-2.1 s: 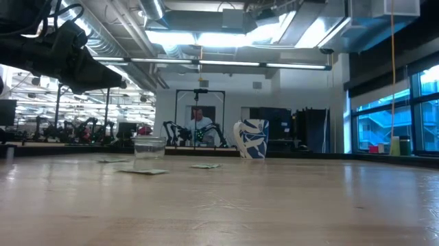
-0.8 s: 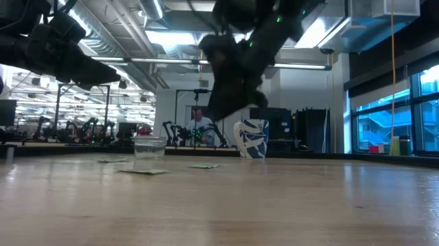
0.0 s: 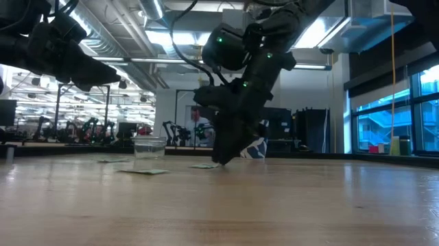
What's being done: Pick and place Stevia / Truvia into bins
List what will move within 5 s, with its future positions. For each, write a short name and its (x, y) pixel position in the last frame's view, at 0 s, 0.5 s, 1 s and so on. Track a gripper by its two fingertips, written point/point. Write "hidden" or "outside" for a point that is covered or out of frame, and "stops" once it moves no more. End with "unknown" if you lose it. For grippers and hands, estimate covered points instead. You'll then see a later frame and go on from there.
green sweetener packet: (205, 166) (201, 166) stops
robot's left gripper: (120, 78)/(116, 73) (120, 78)/(116, 73) (127, 91)/(119, 88) (150, 115)/(143, 116) (175, 135)/(168, 138) (190, 157)/(184, 161) (185, 169)/(184, 170) (184, 171)/(183, 171) stops
robot's right gripper: (211, 158)/(217, 160) (212, 162)/(216, 162) (210, 160)/(214, 161) (209, 160)/(214, 161) (208, 160)/(213, 161) (207, 159)/(211, 160) (205, 158)/(210, 159) (203, 156)/(207, 158) (202, 158)/(207, 161) stops

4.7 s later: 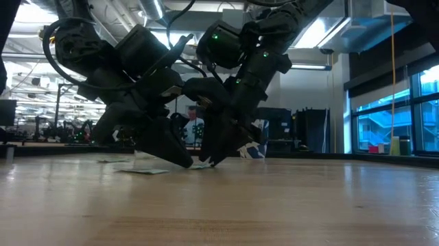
green sweetener packet: (198, 166) (198, 166) (198, 166) (198, 166) (197, 166) (188, 166) stops
robot's left gripper: (182, 172)/(181, 172) (181, 172)/(181, 172) (177, 174)/(177, 174) (178, 174)/(177, 174) (178, 174)/(177, 174) (179, 156)/(175, 157) (181, 136)/(177, 137) (181, 164)/(181, 164) stops
robot's right gripper: (199, 157)/(207, 162) (201, 159)/(205, 161) (202, 159)/(206, 161) (203, 160)/(207, 162) (206, 161)/(207, 162) (205, 157)/(205, 158) (204, 157)/(204, 157) (202, 154)/(205, 155) (195, 150)/(207, 157) (189, 162)/(201, 170) (188, 164)/(196, 170)

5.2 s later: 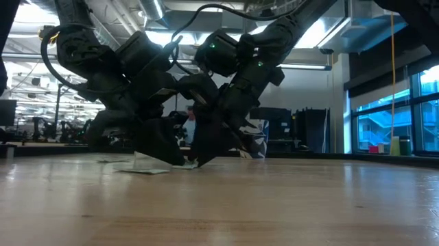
green sweetener packet: (186, 165) (185, 166) (223, 135) (391, 24) hidden hidden hidden hidden hidden hidden hidden
robot's left gripper: (181, 166)/(181, 166) (184, 159)/(183, 159) (184, 82)/(180, 79) (183, 56)/(181, 50) (183, 58)/(181, 52) (183, 59)/(180, 53) (182, 60)/(180, 54) (180, 62)/(177, 56) (140, 43)/(134, 39) (55, 86)/(40, 82) outside
robot's right gripper: (189, 166)/(195, 170) (192, 166)/(192, 167) (227, 123)/(227, 123) (382, 21)/(382, 21) outside outside outside outside outside (289, 23)/(292, 33) (281, 22)/(284, 31)

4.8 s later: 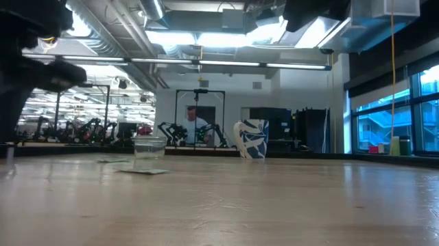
robot's left gripper: (9, 137)/outside outside outside outside outside outside outside outside outside outside outside
robot's right gripper: (282, 22)/(284, 31) (282, 23)/(285, 32) (282, 24)/(285, 33) (282, 24)/(284, 33) (281, 23)/(284, 33) (276, 5)/(279, 18) outside outside outside outside outside

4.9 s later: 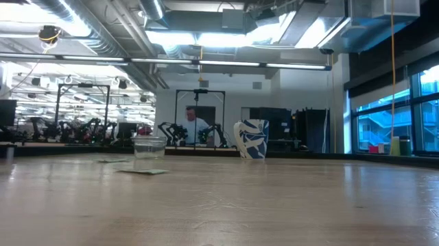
green sweetener packet: (144, 172) (144, 172) (144, 172) (144, 172) (144, 172) (144, 172) (144, 172) (144, 172) (146, 171) (154, 170) (161, 170)
robot's left gripper: outside outside outside outside (172, 0)/outside (148, 103)/(142, 102) (136, 157)/(121, 163) (130, 166)/(120, 168) (127, 168)/(120, 170) (136, 167)/(126, 169) (145, 165)/(137, 167)
robot's right gripper: outside outside outside outside outside outside outside outside outside outside (387, 18)/(383, 33)

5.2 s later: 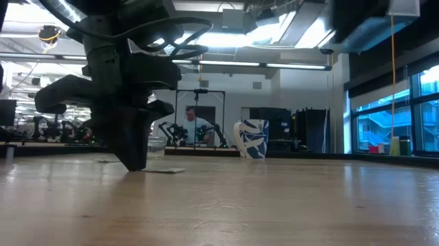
green sweetener packet: (163, 170) (166, 170) (176, 170) (191, 171) (193, 172) (193, 171) (193, 171) (196, 171) (198, 168) (201, 166) (203, 165)
robot's left gripper: (144, 165)/(138, 166) (144, 165)/(143, 165) (149, 177)/(149, 177) (160, 177)/(160, 177) (162, 177)/(162, 177) (160, 177)/(160, 177) (158, 178)/(158, 178) (166, 176)/(166, 176) (168, 175)/(168, 175) (175, 172)/(175, 172) (186, 167)/(186, 167)
robot's right gripper: (326, 32)/(329, 44) (239, 90)/(249, 104) (219, 112)/(229, 124) (210, 149)/(221, 161) (193, 150)/(204, 163) (201, 160)/(210, 167) (204, 162)/(212, 169) (204, 162)/(212, 170) (207, 163)/(215, 171) (204, 159)/(212, 169) (202, 158)/(209, 167)

